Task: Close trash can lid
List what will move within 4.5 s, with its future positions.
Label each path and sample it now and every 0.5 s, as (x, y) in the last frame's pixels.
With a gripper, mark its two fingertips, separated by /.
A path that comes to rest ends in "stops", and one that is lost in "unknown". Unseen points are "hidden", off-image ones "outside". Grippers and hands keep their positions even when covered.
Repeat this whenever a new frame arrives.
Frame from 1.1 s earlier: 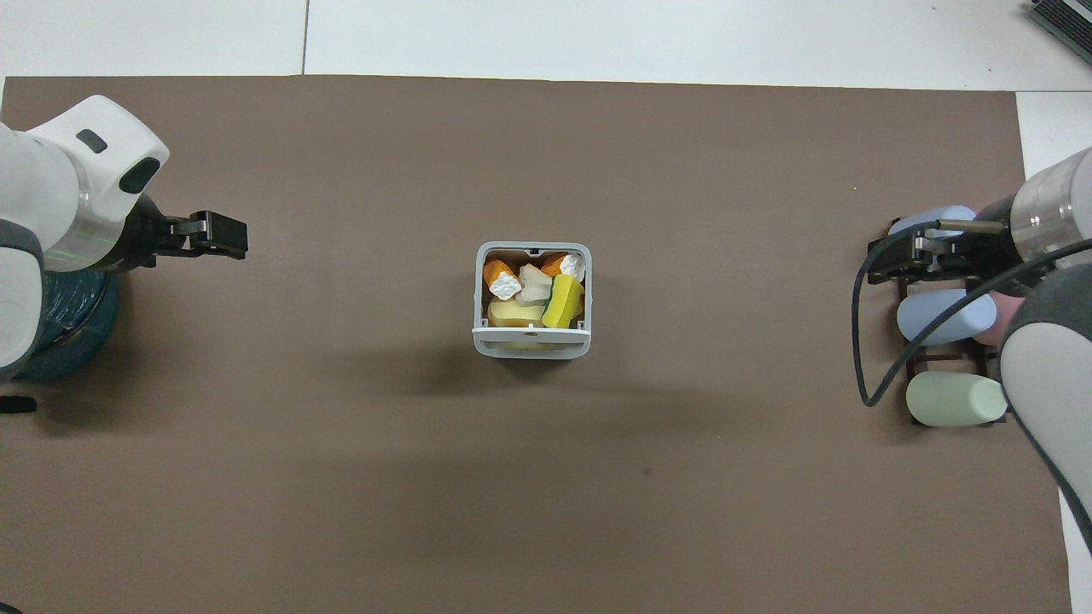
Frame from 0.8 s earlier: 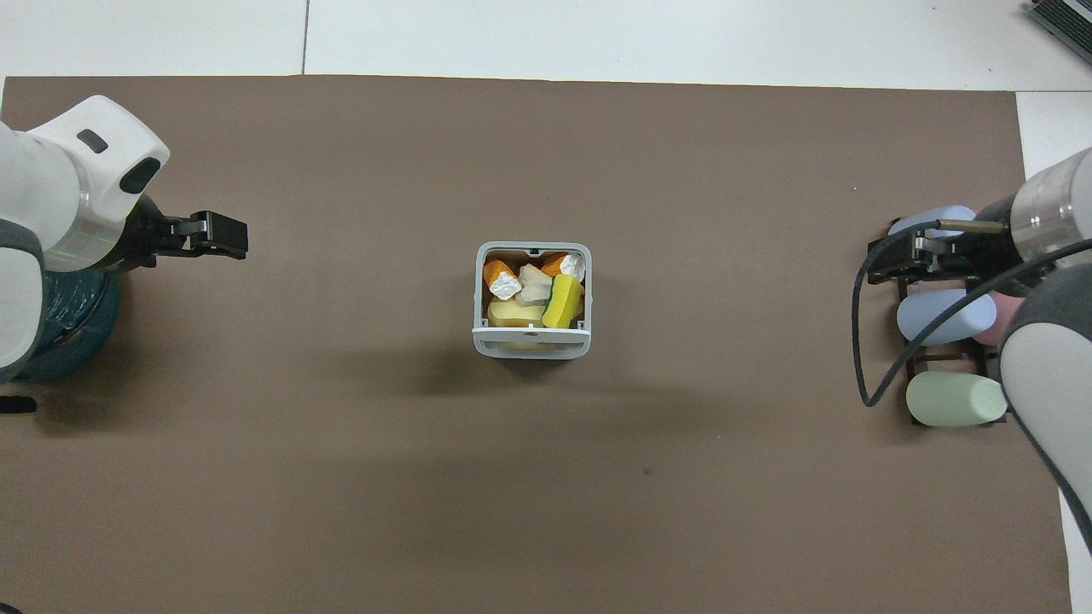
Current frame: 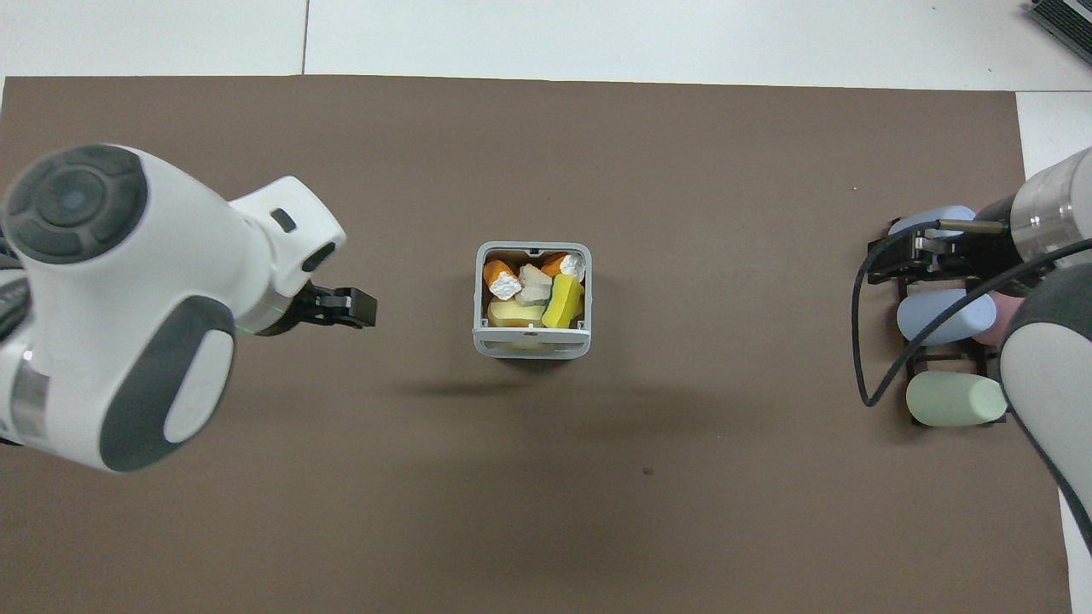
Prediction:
white trash can lid: (532, 339) (532, 339) (532, 339) (532, 319) (532, 300) stops
left gripper: (375, 300)/(375, 324) (515, 391)/(515, 414) (553, 368)/(555, 382) (559, 309)/(565, 325) (556, 281)/(563, 298) (560, 271)/(567, 288) (560, 271)/(567, 288) (531, 241)/(539, 259) (365, 174)/(363, 223) (194, 189)/(198, 235)

